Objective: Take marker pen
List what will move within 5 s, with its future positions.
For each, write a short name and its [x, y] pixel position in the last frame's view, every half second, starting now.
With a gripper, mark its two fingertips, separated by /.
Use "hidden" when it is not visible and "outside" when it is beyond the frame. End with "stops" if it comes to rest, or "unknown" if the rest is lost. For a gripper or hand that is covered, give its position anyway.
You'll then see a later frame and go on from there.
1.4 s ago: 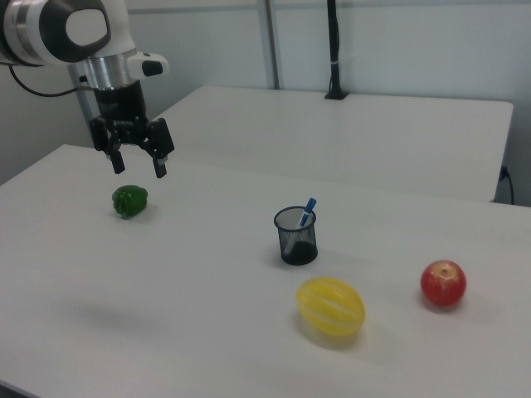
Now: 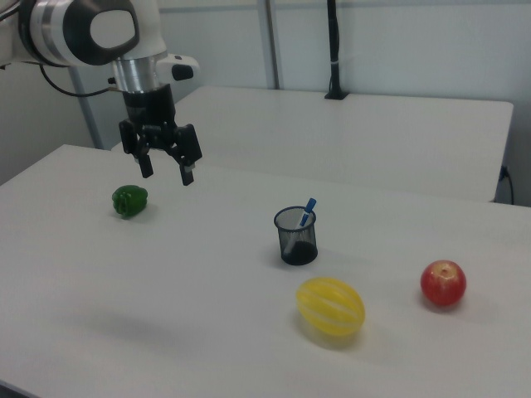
blue and white marker pen: [299, 227] [299, 227] [299, 227] [299, 227] [299, 227] [299, 228] [300, 229] [302, 224] [304, 212] [306, 201] [264, 199]
gripper: [189, 182]/[152, 176] [229, 185]/[194, 177] [273, 180]/[244, 168] [305, 186]/[276, 175] [321, 202]/[294, 192] [321, 205]/[303, 198] [318, 206]/[308, 203] [317, 205]/[310, 202] [318, 200]/[312, 198] [318, 167]/[312, 165] [311, 144]/[305, 142]

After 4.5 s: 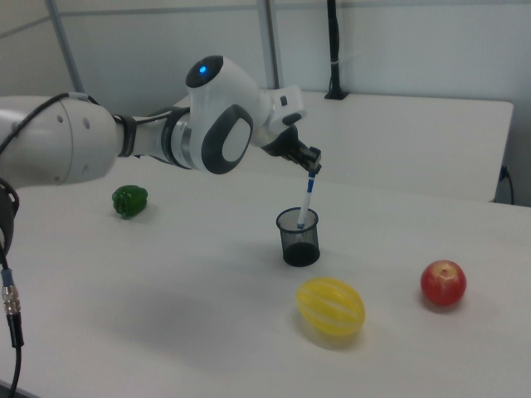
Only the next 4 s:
blue and white marker pen: [307, 201] [265, 199] [224, 197] [184, 204] [146, 223] [139, 239] [146, 254] [151, 267] [148, 265]
gripper: [318, 169]/[312, 167] [312, 144]/[305, 142] [265, 151]/[259, 149] [193, 180]/[187, 179] [159, 195]/[153, 194] [167, 223]/[161, 221] [171, 229]/[158, 226] [180, 220]/[151, 213] [170, 180]/[137, 177]

